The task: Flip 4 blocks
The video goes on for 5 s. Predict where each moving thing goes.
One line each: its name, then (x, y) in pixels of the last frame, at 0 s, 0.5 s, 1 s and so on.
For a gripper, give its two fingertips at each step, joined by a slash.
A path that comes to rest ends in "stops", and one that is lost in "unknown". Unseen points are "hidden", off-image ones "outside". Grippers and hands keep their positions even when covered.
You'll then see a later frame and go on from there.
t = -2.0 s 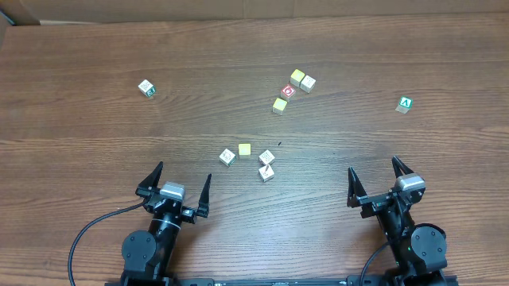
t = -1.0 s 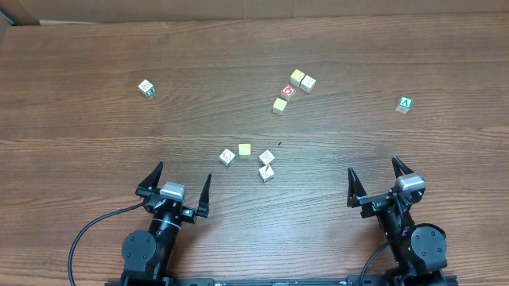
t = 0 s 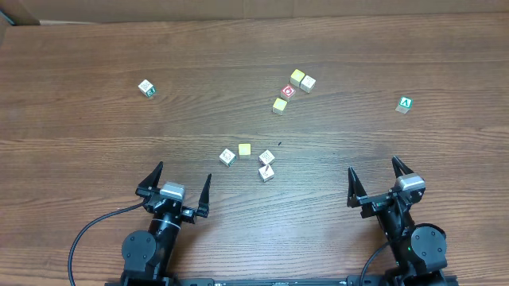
white block with red tool drawing: (266, 172) (266, 172) (266, 172) (266, 172) hidden hidden hidden hidden hidden hidden (276, 187)
robot's left gripper: (166, 164)/(207, 175) (166, 164)/(207, 175) (176, 167)/(214, 178) (183, 145)/(220, 152) (197, 151)/(231, 144) (199, 164)/(232, 154) stops
robot's right gripper: (351, 168)/(391, 158) (351, 168)/(392, 158) (341, 174)/(379, 161) (321, 159)/(355, 146) (272, 187)/(307, 183) (254, 181)/(287, 170) (256, 179)/(277, 170) (257, 182)/(276, 173) (257, 176)/(269, 171) (261, 175)/(268, 173) (270, 181)/(277, 179)

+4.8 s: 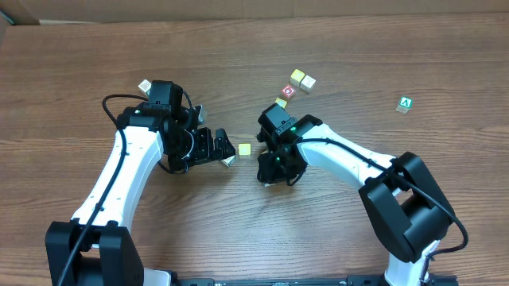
white block with red tool drawing: (268, 180) (288, 198) (304, 217) (310, 225) stops
robot's left gripper: (199, 162)/(232, 152) (199, 162)/(232, 152) (199, 162)/(232, 152) (199, 162)/(232, 152) (199, 162)/(232, 152) (198, 157)/(229, 150) (210, 142)/(234, 151) (220, 154)/(234, 161) (226, 154)/(233, 157) (221, 136)/(223, 136) (235, 168)/(238, 168)
robot's right gripper: (265, 179)/(272, 177) (284, 186)/(292, 185) (306, 225)/(314, 226) (303, 224)/(317, 225) (293, 219)/(330, 220) (295, 188)/(339, 188) (306, 209)/(350, 208) (307, 219)/(351, 219) (307, 219)/(351, 219) (310, 220)/(351, 221) (338, 230)/(378, 235)

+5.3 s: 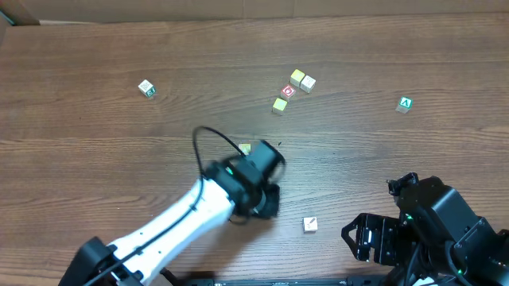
robot's left gripper: (269, 210)/(272, 210) (280, 224)/(283, 223) (289, 226)/(292, 225) (283, 228)/(297, 226) (278, 227)/(294, 225) (276, 222)/(276, 222) (271, 220)/(271, 220) (276, 222)/(276, 222) (281, 226)/(281, 226) stops

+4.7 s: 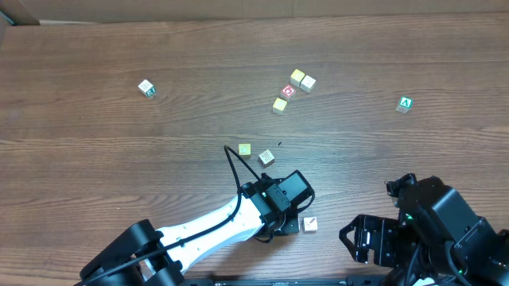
robot's left gripper: (283, 227)/(283, 227) (284, 228)/(284, 228) (287, 231)/(287, 231) (284, 226)/(284, 226) (284, 221)/(285, 221) (288, 221)/(288, 221) (285, 218)/(285, 218) (248, 162)/(269, 160) (224, 151)/(245, 148) (244, 148)/(250, 148) (238, 150)/(257, 148)

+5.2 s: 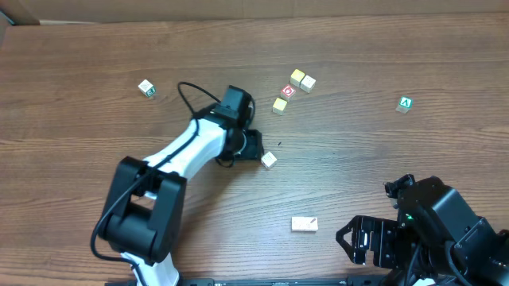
yellow-faced block: hidden hidden hidden (246, 156) (251, 169) (261, 213) hidden hidden hidden hidden hidden
robot's left gripper: (244, 155)/(262, 154) (244, 152)/(258, 151) (247, 150)/(250, 150) (244, 151)/(247, 151) (253, 159)/(256, 159) (262, 211)/(265, 211) (275, 222)/(278, 222) (277, 216)/(280, 216) (277, 218)/(279, 218) (280, 218)/(283, 218) (281, 218)/(284, 218)

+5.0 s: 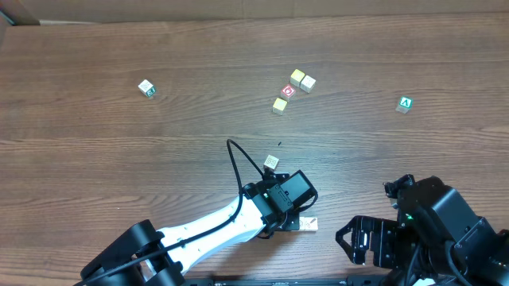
robot's left gripper: (281, 218)/(284, 218) (277, 219)/(288, 219) (275, 219)/(288, 219) (272, 213)/(285, 213) (261, 215)/(261, 215) (269, 215)/(269, 215) (273, 219)/(273, 219) (275, 219)/(275, 219) (278, 219)/(278, 219) (269, 206)/(269, 206) (278, 201)/(278, 201)

